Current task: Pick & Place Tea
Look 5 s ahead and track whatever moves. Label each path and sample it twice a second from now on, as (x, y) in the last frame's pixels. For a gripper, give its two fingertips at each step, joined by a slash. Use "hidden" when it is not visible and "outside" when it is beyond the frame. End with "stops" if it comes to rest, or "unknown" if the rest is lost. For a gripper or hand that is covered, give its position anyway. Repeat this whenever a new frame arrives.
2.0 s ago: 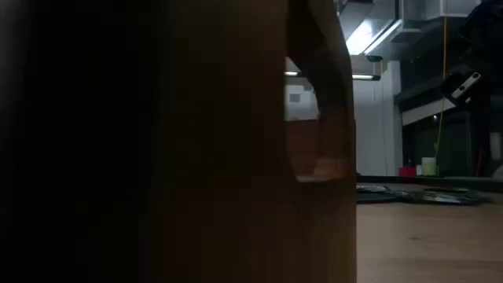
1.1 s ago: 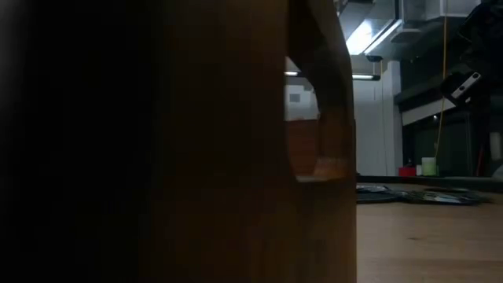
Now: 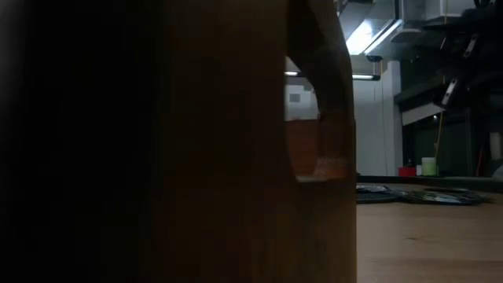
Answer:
right gripper: (420, 28)/(442, 18) (388, 34)/(395, 16) (337, 42)/(342, 28) (325, 59)/(324, 46) (312, 83)/(307, 71) (298, 119)/(291, 108) (279, 163)/(265, 151) (266, 178)/(247, 169) (262, 182)/(244, 175) (258, 186)/(241, 181) (253, 187)/(243, 183)

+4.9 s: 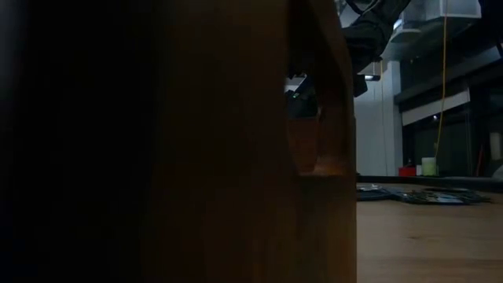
right gripper: (254, 187)/(242, 183) (250, 186)/(246, 184) (249, 170)/(245, 167) (250, 119)/(246, 117) (248, 99)/(244, 97) (248, 96)/(244, 93) (248, 94)/(244, 92) (248, 94)/(244, 91) (255, 88)/(240, 80) (259, 76)/(240, 65) (259, 68)/(240, 56)

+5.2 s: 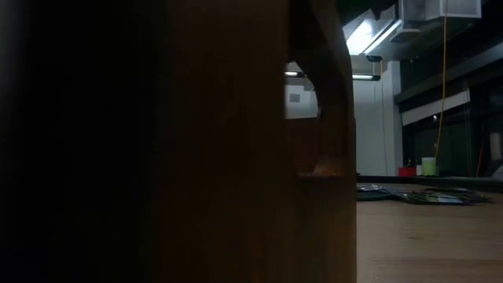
wooden tea organizer: (228, 141) (228, 141) (228, 141) (228, 141) (228, 141) (228, 141) (228, 141) (228, 141) (219, 142) (198, 144) (185, 145)
right gripper: (259, 65)/(240, 53) (259, 66)/(240, 54) (258, 66)/(238, 54) (258, 63)/(238, 51) (266, 61)/(246, 49) (276, 48)/(258, 36) (286, 36)/(270, 24) (309, 21)/(294, 11) (324, 13)/(310, 3) outside outside

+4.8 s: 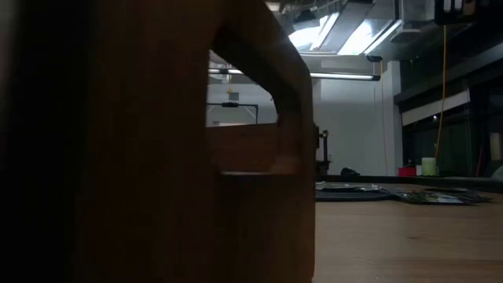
right gripper: outside outside outside (362, 11)/(356, 5) (324, 47)/(320, 29) (289, 64)/(286, 50) (281, 138)/(272, 117) (320, 193)/(275, 160) (304, 207)/(272, 182) (295, 207)/(278, 193) (292, 204)/(285, 199)

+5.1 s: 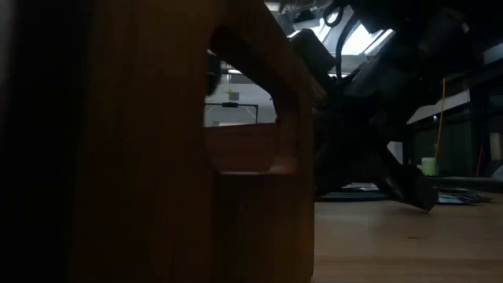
orange tea packet: hidden (266, 135) (235, 90) (235, 83) (233, 79) (226, 71) (211, 52) hidden hidden hidden hidden
right gripper: (292, 204)/(287, 200) (279, 137)/(275, 132) (250, 85)/(246, 79) (251, 79)/(247, 74) (246, 77)/(244, 70) (237, 75)/(243, 60) (242, 56)/(240, 36) outside outside outside outside
left gripper: outside outside (206, 91)/(207, 62) (219, 88)/(219, 65) (222, 84)/(220, 70) (220, 77)/(218, 72) (206, 59)/(203, 53) outside outside outside outside

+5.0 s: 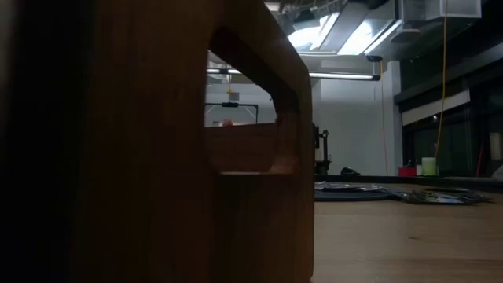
wooden tea organizer: (183, 145) (176, 145) stops
right gripper: outside outside (394, 35)/(380, 17) (394, 35)/(380, 17) (394, 35)/(380, 18) (384, 53)/(370, 34) (348, 92)/(333, 69) (286, 111)/(268, 90) (269, 145)/(248, 125) (268, 170)/(247, 151) (263, 185)/(245, 170)

